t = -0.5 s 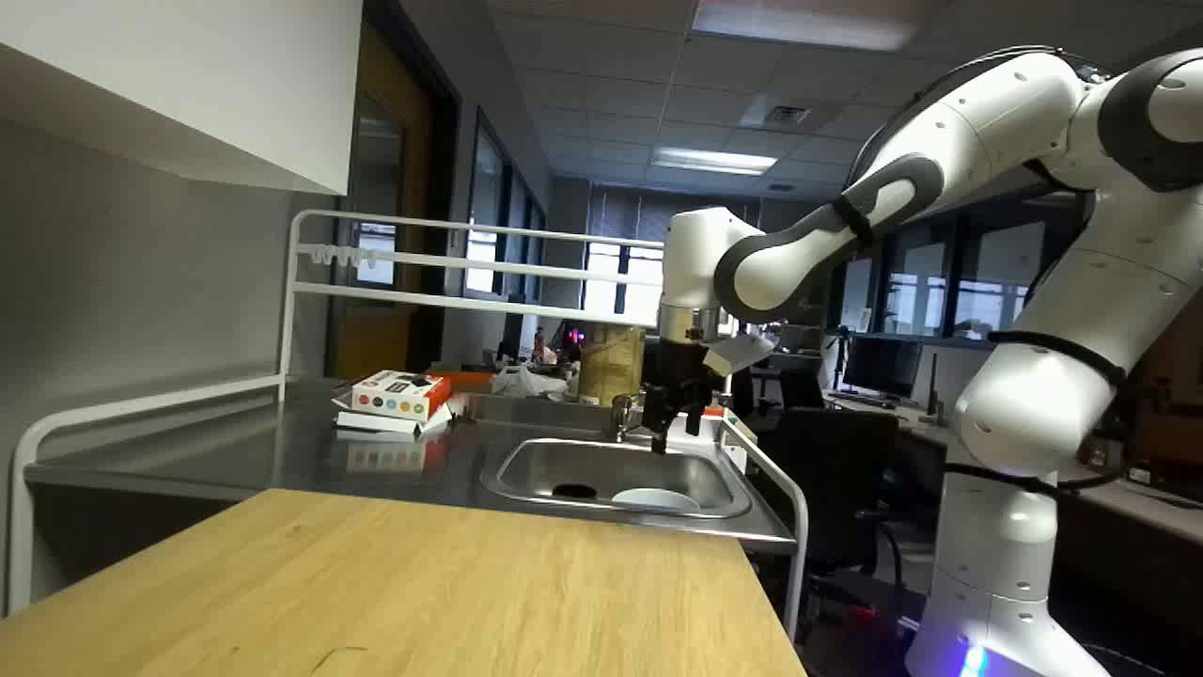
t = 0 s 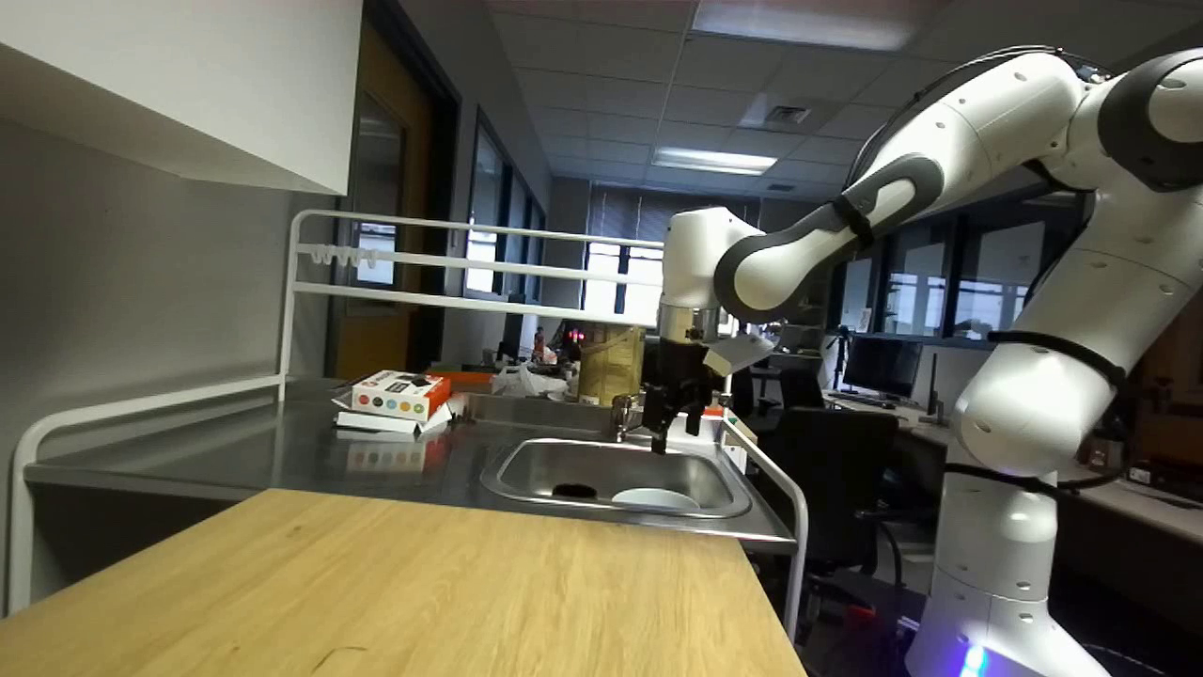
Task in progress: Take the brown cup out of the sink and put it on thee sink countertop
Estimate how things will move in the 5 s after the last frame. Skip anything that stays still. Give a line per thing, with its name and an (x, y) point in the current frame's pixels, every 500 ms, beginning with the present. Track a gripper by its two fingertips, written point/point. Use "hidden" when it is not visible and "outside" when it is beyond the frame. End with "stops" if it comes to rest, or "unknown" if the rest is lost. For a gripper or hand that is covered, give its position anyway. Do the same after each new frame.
brown cup: (573, 517) (573, 517) (573, 517) (573, 517) (573, 517) (573, 517) (573, 517) (571, 516) (562, 511) (552, 504) (540, 481)
gripper: (689, 430)/(658, 447) (687, 431)/(656, 447) (636, 441)/(603, 454) (614, 460)/(580, 471) (603, 451)/(567, 456) (603, 476)/(566, 480) (597, 500)/(567, 504) (584, 502)/(575, 503) (576, 501)/(572, 502) (574, 489)/(570, 490) (580, 462)/(576, 463)

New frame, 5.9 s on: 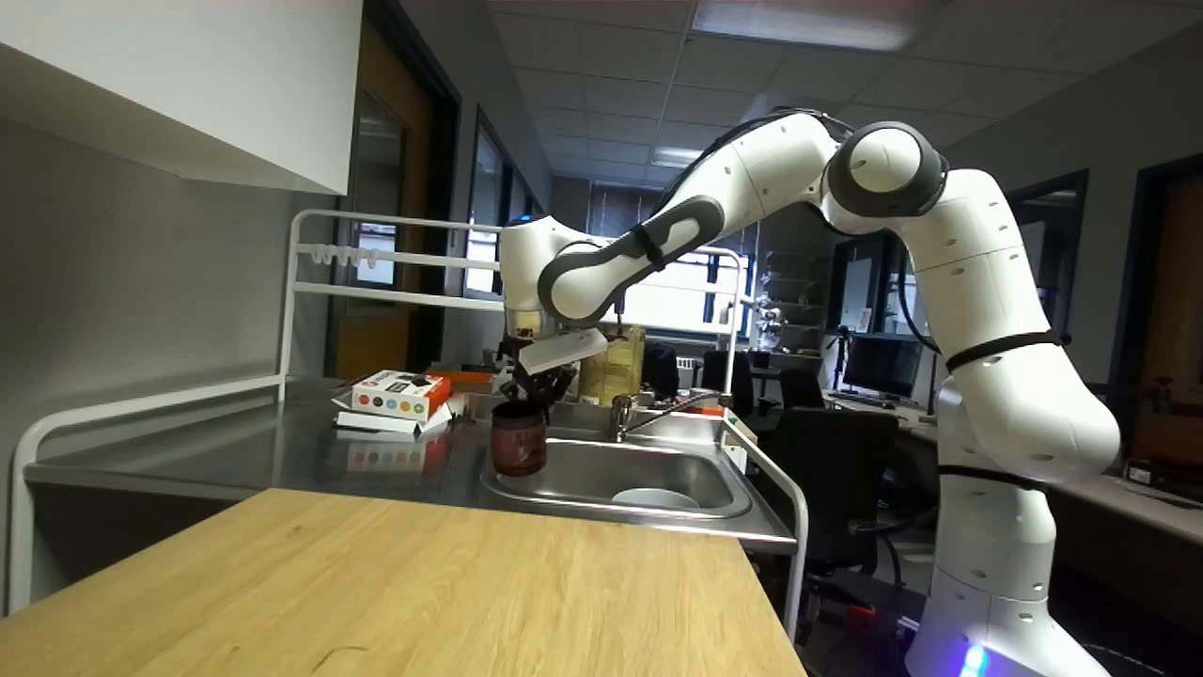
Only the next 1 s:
brown cup: (519, 440) (484, 436) (464, 440)
gripper: (544, 419)/(539, 421) (513, 419)/(508, 420) (492, 420)/(488, 422)

